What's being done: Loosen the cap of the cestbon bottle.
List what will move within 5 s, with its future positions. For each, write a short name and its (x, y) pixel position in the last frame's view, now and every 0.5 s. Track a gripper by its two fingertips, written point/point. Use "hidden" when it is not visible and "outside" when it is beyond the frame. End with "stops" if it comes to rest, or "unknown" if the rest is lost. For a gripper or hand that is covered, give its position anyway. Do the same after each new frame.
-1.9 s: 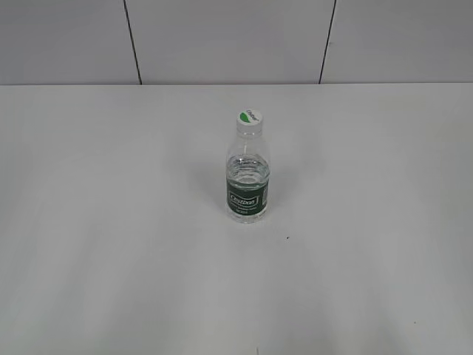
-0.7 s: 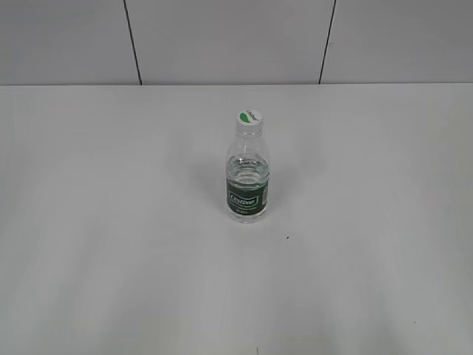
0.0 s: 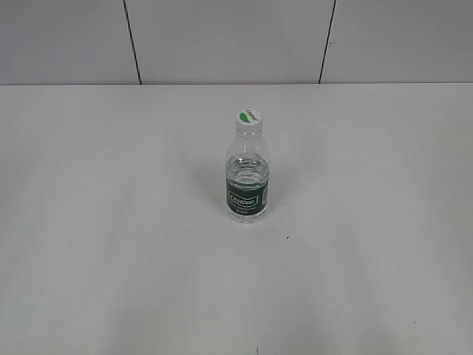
robot's left gripper: outside outside outside (2, 62)/(51, 73) (121, 117)/(157, 136) (198, 161)/(218, 188) (220, 170)/(236, 196) (228, 167)/(244, 192) (239, 166)/(254, 191) (246, 168)/(260, 193) (248, 177)/(258, 195)
robot's right gripper: outside outside outside outside outside outside (387, 68)/(420, 51) (362, 55)/(394, 45) (305, 64)/(336, 48) (277, 73)/(307, 57) (258, 86)/(288, 70)

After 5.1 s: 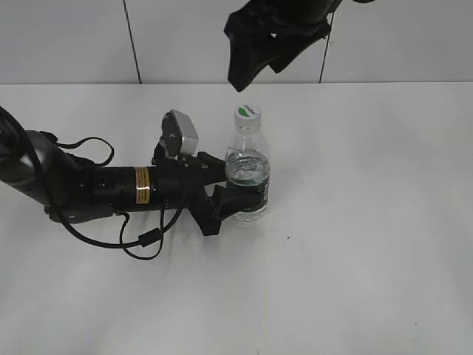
white and green bottle cap: (248, 115) (249, 117) (250, 118) (251, 118) (251, 118) (250, 118) (250, 119) (251, 115) (258, 103) (265, 90) (283, 89)
robot's left gripper: (248, 177)/(258, 195) (248, 177)/(258, 196) (248, 177)/(257, 197) (248, 177)/(257, 197) (248, 177)/(257, 196) (248, 177)/(257, 196) (248, 177)/(257, 197) (249, 178)/(258, 199) (249, 181)/(257, 202) (242, 178)/(249, 199) (241, 178)/(249, 199)
robot's right gripper: (242, 83)/(272, 67) (238, 103)/(269, 86) (241, 123)/(272, 106) (235, 131)/(263, 117) (231, 130)/(259, 116) (240, 128)/(257, 118) (253, 131)/(247, 113) (258, 126)/(237, 113) (257, 112)/(234, 100) (252, 97)/(248, 78) (264, 85)/(283, 76)

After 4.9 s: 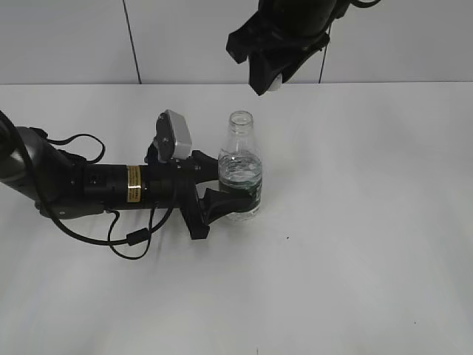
white and green bottle cap: (271, 80) (323, 118) (375, 157) (359, 179) (352, 189) stops
robot's left gripper: (241, 178)/(249, 199) (241, 178)/(249, 199) (241, 178)/(249, 198) (241, 178)/(249, 199) (241, 178)/(249, 199) (234, 182)/(245, 213) (199, 169)/(210, 198) (139, 140)/(158, 167) (50, 117)/(85, 138) outside/(24, 157) outside/(8, 154)
robot's right gripper: (258, 88)/(275, 78) (321, 111)/(340, 104) (361, 165)/(380, 162) (349, 186)/(366, 184) (337, 187)/(369, 182) (336, 185)/(369, 181) (340, 169)/(375, 164) (350, 116)/(387, 108) (386, 120)/(424, 105) (404, 137)/(443, 121) (443, 118)/outside

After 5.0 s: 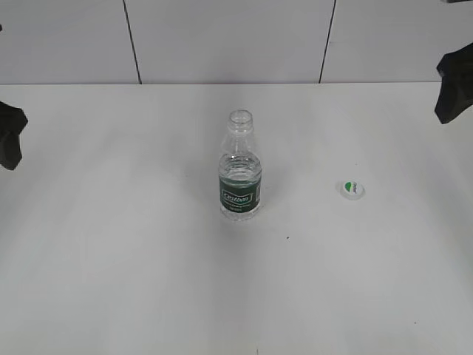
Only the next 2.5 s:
robot's left gripper: outside/(4, 156) outside outside outside stops
robot's right gripper: (447, 116)/outside outside outside outside outside outside

